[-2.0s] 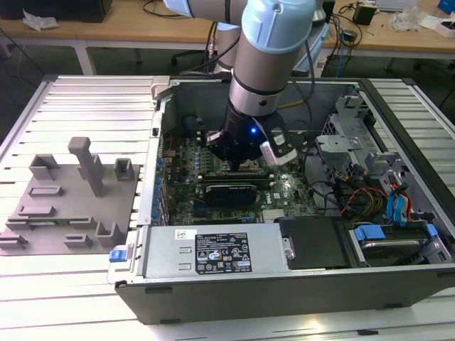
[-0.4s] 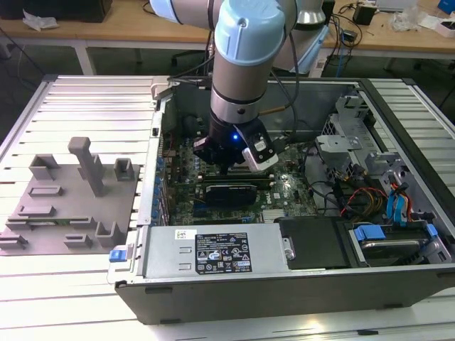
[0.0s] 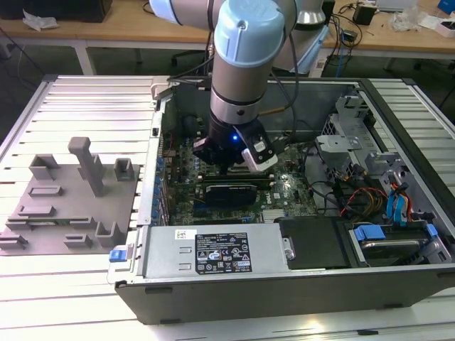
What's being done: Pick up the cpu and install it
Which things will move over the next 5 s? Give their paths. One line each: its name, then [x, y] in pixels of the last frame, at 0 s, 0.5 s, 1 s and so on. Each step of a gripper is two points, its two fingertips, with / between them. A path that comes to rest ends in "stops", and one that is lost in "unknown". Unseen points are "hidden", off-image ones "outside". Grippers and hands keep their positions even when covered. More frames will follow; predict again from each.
gripper: [223, 172]/[223, 172] [223, 171]/[222, 171] [222, 171]/[222, 171] [221, 171]/[221, 171] [221, 171]/[221, 171] [221, 170]/[221, 170] [221, 163]/[221, 163] [222, 155]/[222, 155] [228, 155]/[228, 155] [230, 156]/[230, 156] [232, 157]/[232, 157]

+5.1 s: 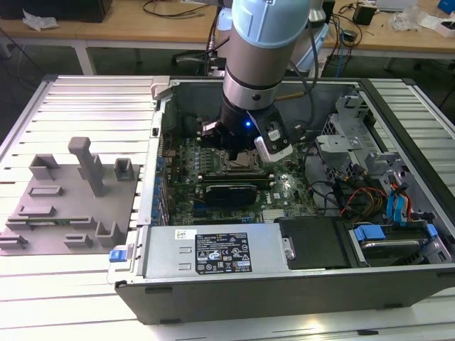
gripper: [233, 158]/[232, 158] [235, 160]/[234, 160] [234, 164]/[234, 164] [233, 166]/[233, 166] [227, 169]/[226, 169] [225, 170]/[225, 170] stops

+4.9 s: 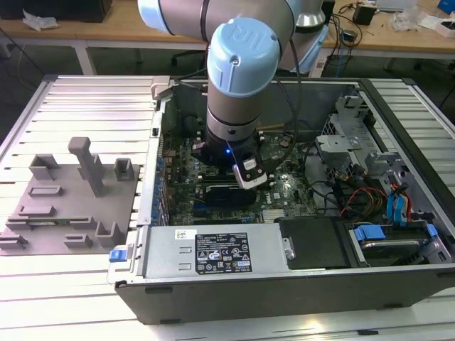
gripper: [223, 172]/[223, 172] [223, 172]/[223, 172] [223, 172]/[223, 172] [222, 172]/[222, 172] [222, 170]/[221, 170] [221, 169]/[221, 169] [222, 165]/[221, 165] [224, 161]/[224, 161] [228, 167]/[228, 167] [231, 160]/[230, 160] [240, 157]/[240, 157]

